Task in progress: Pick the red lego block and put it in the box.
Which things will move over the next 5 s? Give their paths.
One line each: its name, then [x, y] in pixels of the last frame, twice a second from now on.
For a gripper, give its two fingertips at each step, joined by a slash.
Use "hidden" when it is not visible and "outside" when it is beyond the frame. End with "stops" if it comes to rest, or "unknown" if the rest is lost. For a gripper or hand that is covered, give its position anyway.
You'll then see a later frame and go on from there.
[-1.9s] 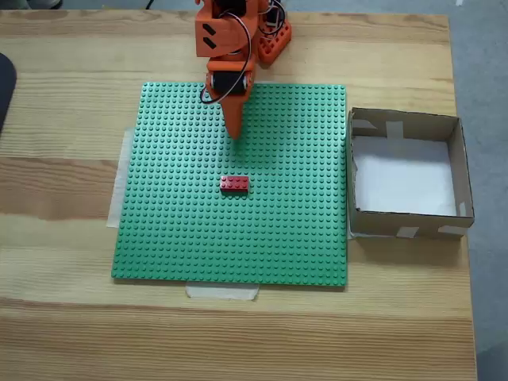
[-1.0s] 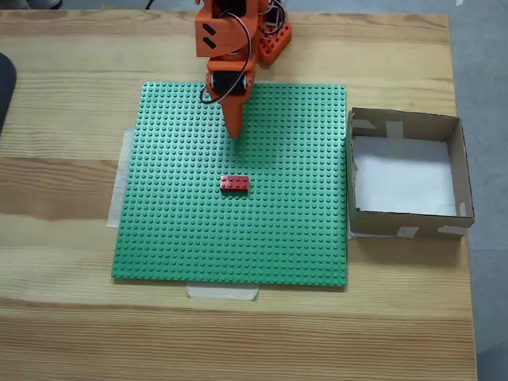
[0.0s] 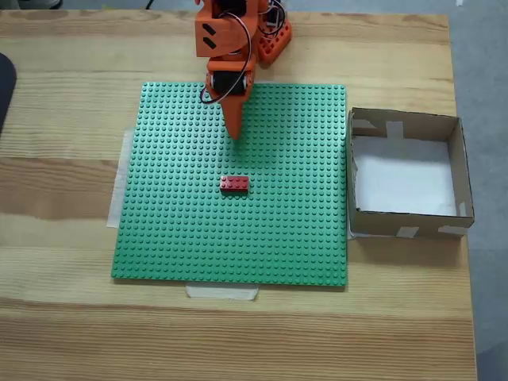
orange robot gripper: [235, 139]/[235, 135] [235, 139]/[235, 135] [235, 139]/[235, 135] [233, 138]/[233, 134] [226, 130]/[228, 123] [219, 133]/[221, 122] [215, 154]/[218, 138] [219, 183]/[221, 160] [224, 200]/[226, 173] [227, 205]/[229, 178] [230, 197]/[231, 177]

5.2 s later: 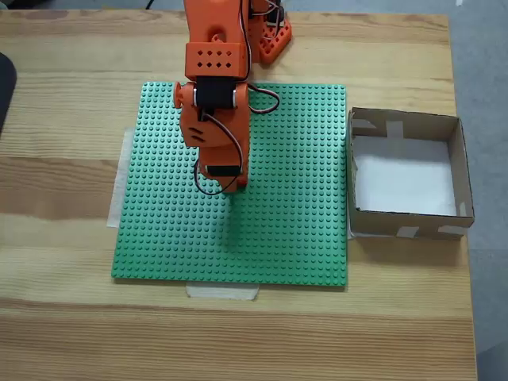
red lego block: [233, 180] [230, 169] [244, 163] [285, 151] [332, 133] [374, 113] [392, 132] [411, 140] [418, 143] [422, 166] [427, 194]
orange robot gripper: [231, 191]/[232, 176] [227, 180]/[229, 166] [241, 174]/[242, 160] [286, 164]/[283, 149] [337, 146]/[330, 132] [382, 125]/[371, 113] [400, 144]/[389, 131] [418, 151]/[408, 139] [426, 155]/[414, 142] [429, 160]/[415, 147] [397, 154]/[383, 140]

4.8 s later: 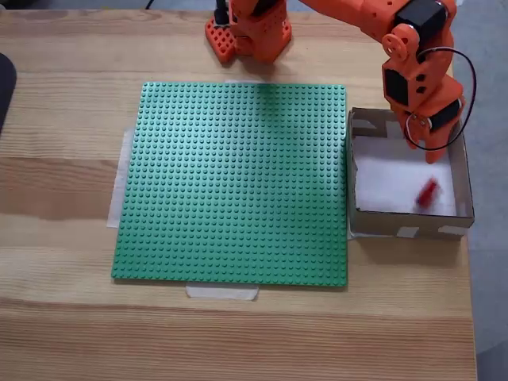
orange robot gripper: [431, 163]/[414, 148] [345, 142]/[336, 130] [270, 125]/[267, 116] [237, 125]/[237, 118] [236, 134]/[236, 129] [239, 140]/[239, 136] stops

